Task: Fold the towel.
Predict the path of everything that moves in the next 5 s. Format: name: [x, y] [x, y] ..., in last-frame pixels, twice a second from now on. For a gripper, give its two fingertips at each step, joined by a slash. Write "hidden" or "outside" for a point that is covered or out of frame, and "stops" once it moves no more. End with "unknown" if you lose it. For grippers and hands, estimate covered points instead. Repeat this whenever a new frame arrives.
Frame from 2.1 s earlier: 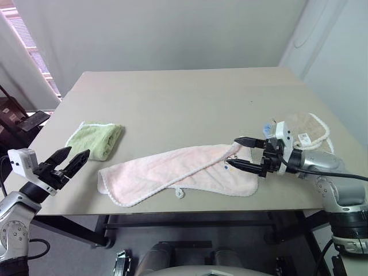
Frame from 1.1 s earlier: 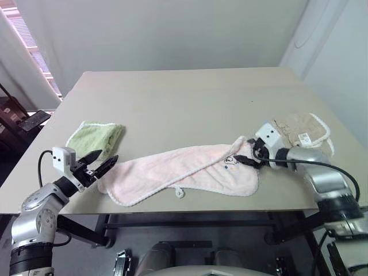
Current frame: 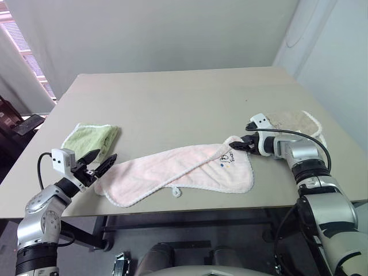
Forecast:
pink towel: [176, 170] [176, 170] [176, 169] [178, 163] [180, 132] [182, 121] [181, 122] [182, 126] [180, 116] [179, 106] [184, 115]
left gripper: [100, 150]/[117, 154] [94, 154]/[112, 158] [94, 154]/[112, 159] [91, 162]/[108, 172] [127, 177]/[140, 193] [138, 174]/[151, 191] [146, 178]/[155, 195] [130, 170]/[132, 174] [111, 119]/[111, 121] [106, 84]/[107, 86] [111, 106]/[112, 108]
right gripper: [237, 138]/[229, 144] [227, 140]/[224, 143] [227, 135]/[225, 136] [224, 116]/[222, 117] [214, 57]/[212, 60] [205, 44]/[202, 47] [204, 48]/[201, 50] [212, 58]/[210, 60] [230, 68]/[228, 70] [246, 76]/[244, 78] [252, 89]/[250, 90]

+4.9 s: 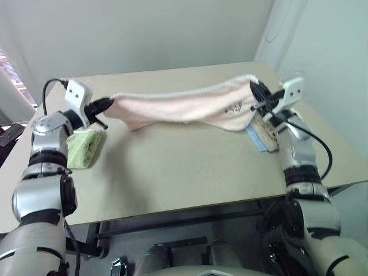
pink towel: [184, 108] [183, 144] [179, 168] [179, 171] [180, 166] stops
left gripper: [113, 99]/[114, 101] [103, 134]/[104, 136] [94, 177]/[94, 178] [98, 174]/[98, 176] [111, 152]/[111, 153] [122, 150]/[124, 154] [129, 152]/[135, 162] [137, 154]/[146, 171] [147, 154]/[156, 172] stops
right gripper: [252, 81]/[250, 83] [252, 120]/[249, 121] [254, 155]/[251, 156] [257, 164]/[254, 165] [250, 150]/[248, 151] [249, 150]/[248, 151] [257, 154]/[259, 157] [265, 159]/[269, 163] [252, 177]/[257, 181] [244, 163]/[255, 180] [238, 170]/[241, 174]

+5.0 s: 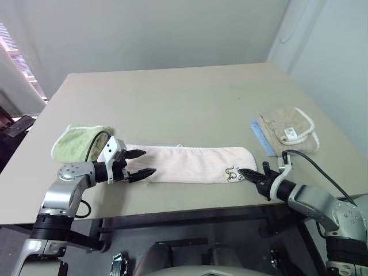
pink towel: [178, 164] [203, 167] [204, 169] [187, 167] [182, 167] [182, 167] [181, 167] [178, 167] stops
left gripper: [147, 152]/[156, 170] [145, 152]/[156, 169] [145, 151]/[155, 168] [144, 153]/[155, 170] [144, 155]/[155, 172] [142, 153]/[154, 168] [177, 141]/[181, 148] [197, 160]/[198, 162] [198, 161]/[199, 163] [155, 154]/[162, 160] [124, 166]/[129, 172]
right gripper: [238, 170]/[241, 174] [270, 174]/[273, 177] [256, 174]/[259, 177] [210, 175]/[212, 177] [195, 175]/[197, 176] [202, 158]/[197, 167] [215, 147]/[212, 152] [210, 155]/[208, 157] [208, 155]/[207, 156] [202, 146]/[199, 150] [195, 146]/[189, 153]

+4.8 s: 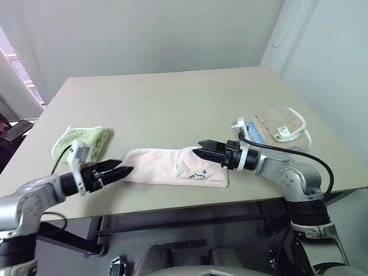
pink towel: [177, 167] [177, 167] [177, 167] [178, 166] [180, 164] [189, 162] [202, 162] [202, 164] stops
left gripper: [122, 161]/[133, 168] [126, 172]/[122, 178] [132, 162]/[123, 177] [132, 162]/[128, 171] [135, 157]/[133, 160] [162, 144]/[161, 146] [209, 145]/[208, 147] [202, 138]/[204, 145] [196, 131]/[200, 143] [197, 142]/[199, 148] [199, 161]/[199, 163]
right gripper: [198, 143]/[193, 150] [190, 151]/[184, 158] [191, 148]/[185, 154] [194, 148]/[187, 154] [203, 145]/[196, 152] [225, 147]/[218, 154] [243, 152]/[233, 159] [238, 145]/[231, 151] [234, 137]/[228, 142] [218, 145]/[216, 147] [210, 161]/[209, 163]

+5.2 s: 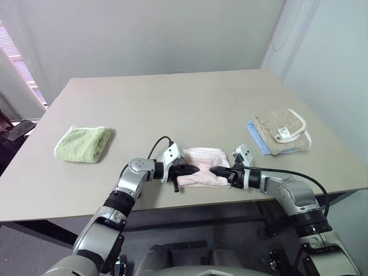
pink towel: [203, 167] [203, 167] [203, 167] [206, 168] [214, 169] [222, 170] [225, 168] [198, 137] [140, 88] [79, 90] [75, 117]
left gripper: [200, 168]/[200, 170] [179, 139]/[186, 151] [171, 159]/[166, 163] [188, 162]/[179, 169] [207, 166]/[198, 172] [219, 165]/[210, 172] [216, 168]/[213, 171] [193, 135]/[190, 138] [138, 87]/[136, 91] [80, 87]/[78, 92] [76, 114]/[74, 120]
right gripper: [210, 168]/[209, 170] [219, 145]/[212, 154] [225, 146]/[217, 152] [224, 144]/[216, 147] [223, 144]/[216, 148] [228, 143]/[219, 144] [236, 144]/[228, 145] [240, 134]/[233, 134] [229, 131]/[222, 131] [218, 130]/[211, 131] [214, 133]/[205, 137]

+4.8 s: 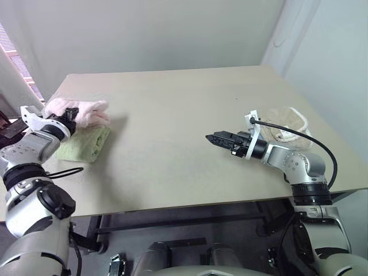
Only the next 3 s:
pink towel: [76, 113] [73, 122] [75, 130] [78, 133] [79, 134] [75, 136] [72, 137]
left gripper: [78, 109]/[76, 114] [72, 122]/[71, 128] [76, 126]/[75, 137] [76, 134]/[75, 149] [87, 152]/[86, 161] [122, 146]/[129, 161] [147, 138]/[159, 159]
right gripper: [214, 133]/[205, 136] [214, 134]/[206, 138] [214, 135]/[205, 140] [213, 136]/[204, 142] [208, 138]/[201, 145] [211, 141]/[203, 153] [214, 143]/[206, 159]

